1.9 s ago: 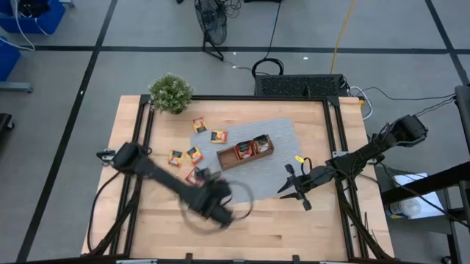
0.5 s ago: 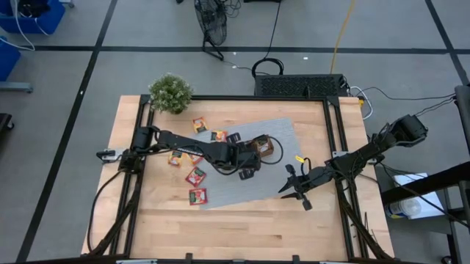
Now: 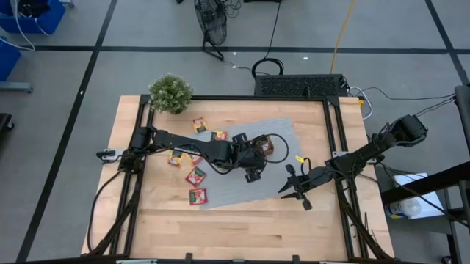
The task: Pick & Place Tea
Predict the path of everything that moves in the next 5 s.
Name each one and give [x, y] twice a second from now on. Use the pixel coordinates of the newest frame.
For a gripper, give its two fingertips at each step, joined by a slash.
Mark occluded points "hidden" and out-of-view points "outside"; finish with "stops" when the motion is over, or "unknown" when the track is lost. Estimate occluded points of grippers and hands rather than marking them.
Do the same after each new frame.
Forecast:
robot's left gripper: [255, 149]/[258, 159] [248, 153]/[251, 160] [247, 152]/[249, 156] [246, 152]/[248, 156] [244, 153]/[246, 157] [242, 150]/[244, 154] [245, 162]/[247, 165] [250, 158]/[251, 162] [227, 171]/[228, 176] [212, 196]/[215, 204] [209, 200]/[215, 210]

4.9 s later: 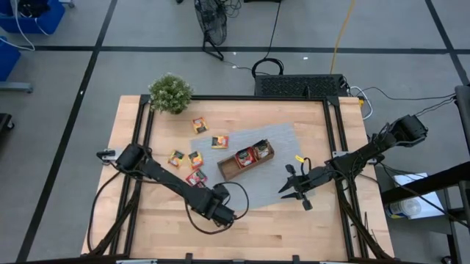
robot's left gripper: [208, 198]/[215, 207] [201, 213]/[207, 222] [198, 213]/[202, 220] [193, 204]/[198, 210] [200, 197]/[205, 204] [202, 201]/[206, 205] [209, 195]/[209, 195] [249, 163]/[249, 164] [252, 159]/[253, 160] [252, 160]/[253, 164] [251, 160]/[254, 170]

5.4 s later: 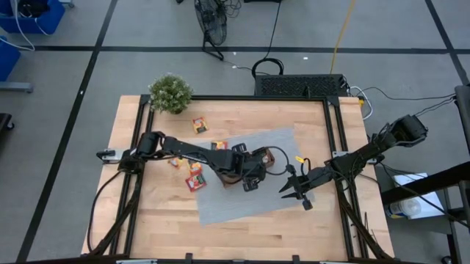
robot's left gripper: [251, 161]/[254, 170] [252, 162]/[254, 169] [252, 167]/[253, 170] [252, 169]/[252, 170] [251, 166]/[251, 167] [248, 169]/[248, 169] [249, 168]/[250, 170] [246, 167]/[247, 169] [223, 171]/[226, 177] [193, 178]/[198, 188] [190, 180]/[196, 189]

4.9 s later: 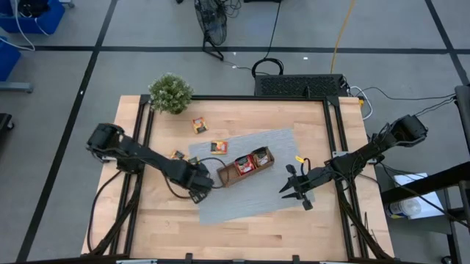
red tea packet: hidden hidden hidden [243, 177] [245, 173] [249, 167] stops
robot's left gripper: [190, 179]/[196, 188] [192, 179]/[198, 186] [195, 182]/[195, 182] [230, 178]/[230, 178] [255, 169]/[255, 169] [250, 163]/[250, 163] [248, 164]/[248, 164] [249, 163]/[249, 163] [250, 165]/[250, 165] [249, 168]/[250, 169] [249, 178]/[249, 178]
robot's right gripper: [280, 198]/[278, 193] [280, 198]/[278, 193] [280, 198]/[278, 193] [280, 198]/[278, 193] [280, 198]/[278, 193] [280, 198]/[278, 193] [272, 182]/[272, 177] [256, 175]/[256, 165] [249, 167]/[251, 158] [249, 167]/[249, 167] [250, 165]/[250, 165]

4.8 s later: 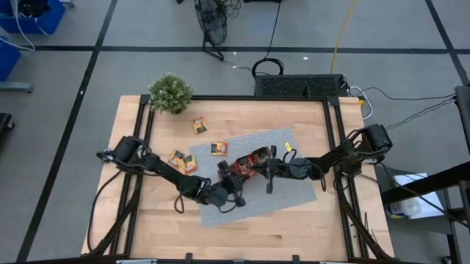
robot's left gripper: [250, 174]/[250, 175] [244, 181]/[245, 183] [240, 178]/[241, 180] [238, 176]/[239, 178] [237, 173]/[239, 175] stops
robot's right gripper: [249, 167]/[249, 167] [251, 168]/[251, 168] [248, 168]/[248, 168] [243, 164]/[243, 164] [242, 164]/[242, 164] [242, 162]/[242, 160] [243, 157]/[243, 152] [249, 165]/[249, 165] stops

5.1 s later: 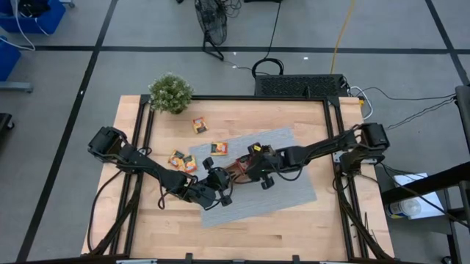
robot's left gripper: [236, 172]/[237, 174] [236, 172]/[237, 174] [235, 172]/[237, 174] [235, 172]/[237, 174] [235, 172]/[236, 174] [235, 174]/[236, 176] [235, 172]/[236, 174] [214, 154]/[220, 159] [197, 123]/[207, 128] [197, 122]/[206, 126] [196, 128]/[205, 132]
robot's right gripper: [248, 167]/[248, 167] [253, 167]/[253, 167] [253, 166]/[253, 166] [254, 166]/[254, 166] [254, 166]/[254, 166] [266, 160]/[266, 160] [280, 157]/[280, 155] stops

